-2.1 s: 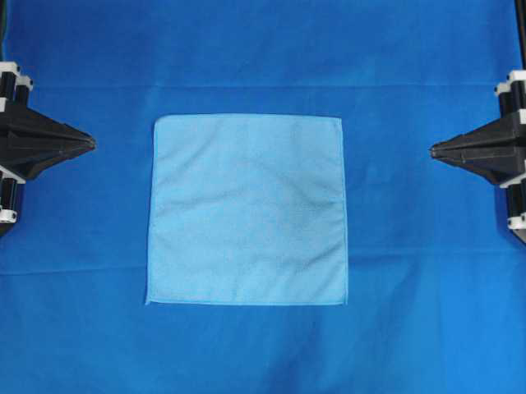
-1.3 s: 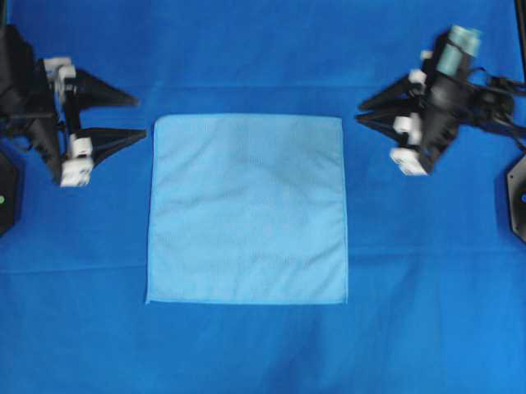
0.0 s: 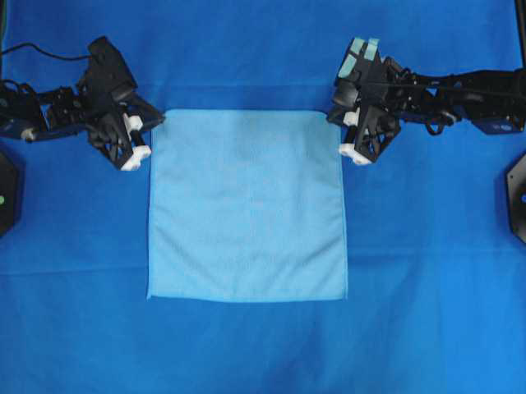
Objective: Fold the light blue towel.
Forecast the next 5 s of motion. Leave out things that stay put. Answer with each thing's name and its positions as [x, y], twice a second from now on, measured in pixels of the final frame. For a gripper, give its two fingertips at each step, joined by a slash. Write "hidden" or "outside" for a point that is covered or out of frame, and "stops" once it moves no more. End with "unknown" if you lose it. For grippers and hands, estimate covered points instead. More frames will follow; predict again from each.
light blue towel: [247, 206] [249, 204] [248, 222] [247, 245] [247, 251] [247, 252] [247, 253] [247, 253] [248, 252] [248, 251] [250, 246]
robot's left gripper: [162, 119]/[163, 122] [162, 114]/[164, 117] [151, 146]/[152, 150] [142, 246]/[142, 250] [156, 278]/[155, 282] [160, 277]/[155, 299] [162, 241]/[155, 278] [161, 193]/[161, 227] [165, 197]/[167, 220] [165, 209]/[166, 213] [166, 208]/[166, 211]
robot's right gripper: [329, 122]/[334, 109] [333, 117]/[339, 104] [334, 139]/[338, 124] [338, 237]/[339, 221] [333, 271]/[335, 255] [334, 281]/[336, 264] [341, 271]/[343, 221] [335, 225]/[345, 181] [333, 225]/[344, 183] [336, 213]/[339, 198] [342, 212]/[345, 196]

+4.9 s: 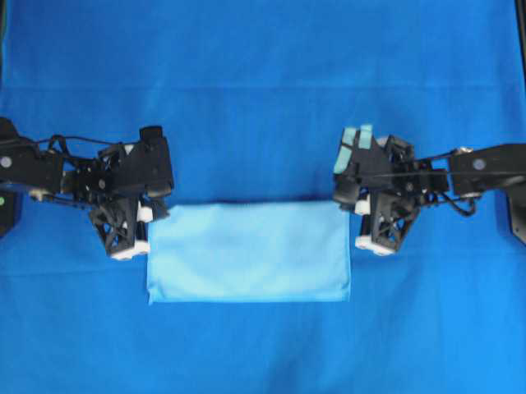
light blue towel: [249, 252] [256, 225] [263, 207] [312, 170] [330, 165] [347, 161] [392, 167] [361, 173] [337, 179] [327, 181] [317, 184]
robot's left gripper: [167, 209]/[167, 213] [159, 201]/[160, 205] [168, 205]/[168, 210] [261, 235]/[260, 240] [308, 250]/[307, 255] [347, 255]/[347, 260] [427, 262]/[427, 267] [366, 256]/[365, 260] [321, 260]/[321, 265] [306, 244]/[304, 290] [245, 233]/[242, 280]
robot's right gripper: [339, 212]/[342, 197] [360, 214]/[362, 196] [359, 177]/[363, 160] [364, 80]/[373, 64] [323, 47]/[332, 31] [344, 47]/[353, 32] [397, 51]/[408, 36] [329, 67]/[337, 52] [299, 82]/[306, 68] [291, 97]/[310, 53] [306, 102]/[324, 57]

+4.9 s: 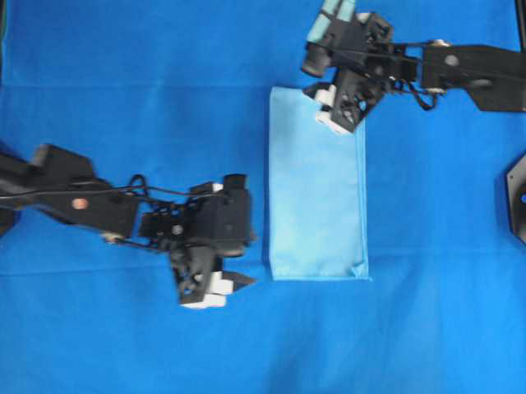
light blue towel: [317, 184] [317, 184] [317, 184] [317, 184] [317, 184] [317, 184] [317, 184] [317, 184] [316, 192] [315, 201] [314, 214]
robot's left gripper: [258, 236]/[255, 282] [223, 210]/[217, 261] [165, 166]/[159, 217] [165, 159]/[160, 210] [241, 103]/[250, 146] [273, 80]/[287, 115] [279, 99]/[283, 108] [280, 102]/[282, 105] [282, 89]/[284, 93] [282, 123]/[283, 128] [280, 222]/[280, 227]
robot's right gripper: [299, 98]/[317, 54] [345, 154]/[355, 103] [401, 180]/[404, 127] [400, 171]/[405, 121] [370, 111]/[390, 71] [347, 109]/[366, 73] [351, 105]/[360, 88] [348, 107]/[354, 95] [356, 95]/[363, 81] [352, 138]/[358, 123] [359, 221]/[362, 206]

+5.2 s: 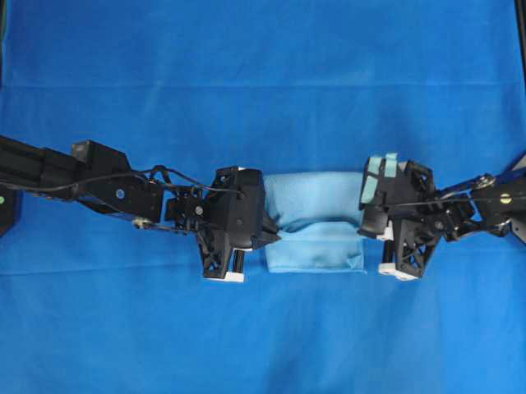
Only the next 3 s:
robot's left gripper: [281, 233]/[281, 237] [285, 235]/[283, 249] [273, 224]/[265, 265] [195, 193]/[186, 241] [100, 158]/[92, 207] [85, 156]/[79, 202] [85, 155]/[79, 201]
robot's right gripper: [358, 237]/[360, 221] [354, 246]/[357, 224] [361, 267]/[365, 219] [412, 230]/[415, 175] [451, 192]/[455, 138] [448, 185]/[453, 133] [447, 185]/[453, 133]

